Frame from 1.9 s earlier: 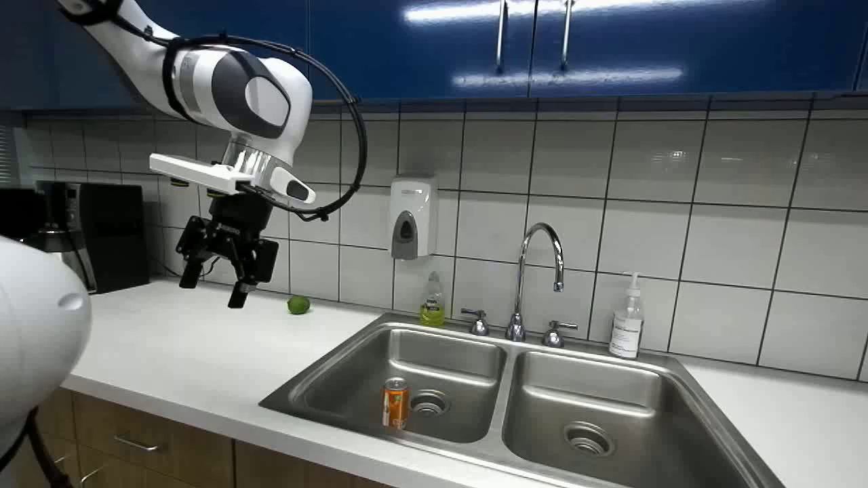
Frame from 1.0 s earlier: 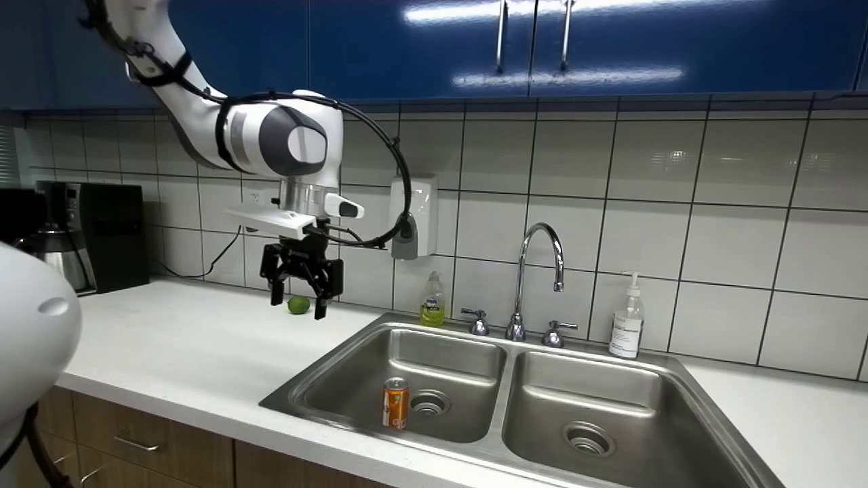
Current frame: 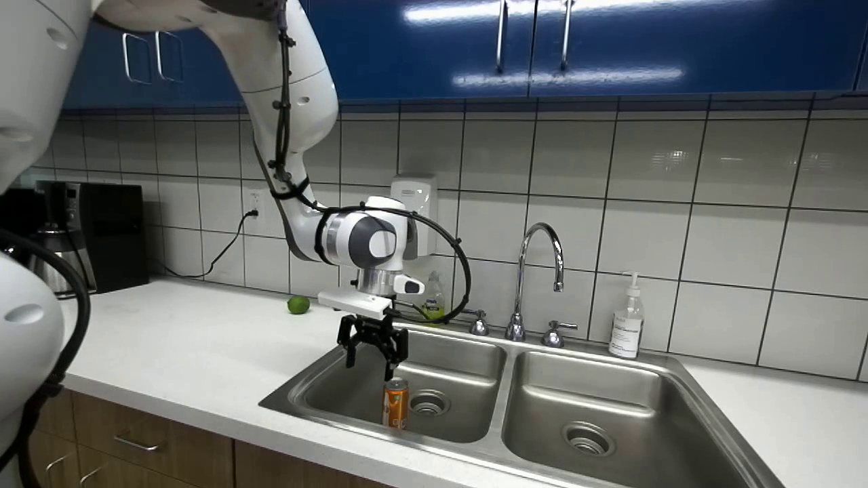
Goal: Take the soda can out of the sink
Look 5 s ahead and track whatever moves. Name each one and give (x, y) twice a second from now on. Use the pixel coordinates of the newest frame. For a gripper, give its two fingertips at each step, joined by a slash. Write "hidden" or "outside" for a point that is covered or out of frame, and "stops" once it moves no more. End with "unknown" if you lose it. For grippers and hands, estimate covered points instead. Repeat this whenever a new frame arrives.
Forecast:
orange soda can: (396, 404) (396, 404) (396, 404) (396, 404) (396, 404) (396, 404) (394, 403) (383, 390) (360, 364) (332, 338) (300, 327)
gripper: (388, 379)/(351, 369) (404, 394)/(368, 384) (410, 400)/(374, 389) (410, 402)/(374, 392) (410, 402)/(375, 392) (408, 406)/(379, 398) (406, 407)/(382, 400) (397, 394)/(373, 387) (372, 365)/(347, 358) (349, 335)/(323, 330) (303, 321)/(274, 316)

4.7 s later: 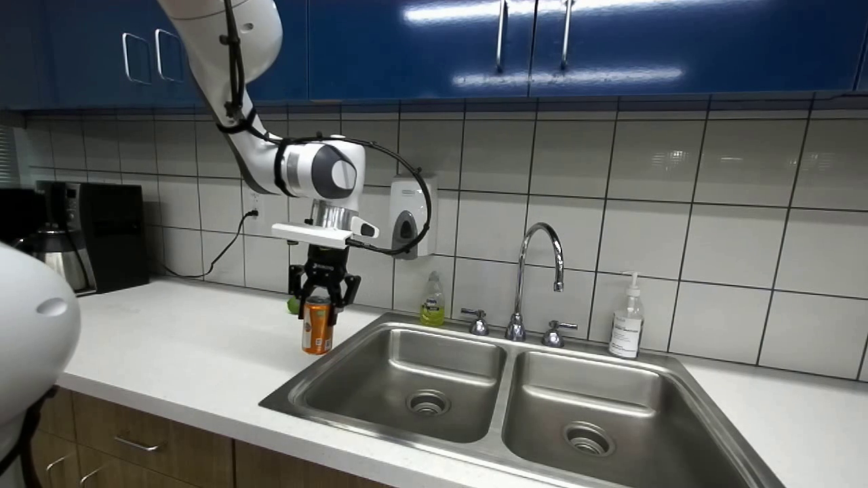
orange soda can: (317, 327) (284, 328) (251, 330) (225, 333) (229, 342) stops
gripper: (331, 325)/(304, 320) (277, 320)/(247, 316) (239, 324)/(207, 322) (241, 330)/(211, 329) (244, 340)/(214, 339) (252, 336)/(207, 334) (246, 316)/(200, 314) (237, 296)/(189, 291) (248, 302)/(200, 293) (263, 314)/(215, 301) (262, 315)/(214, 302)

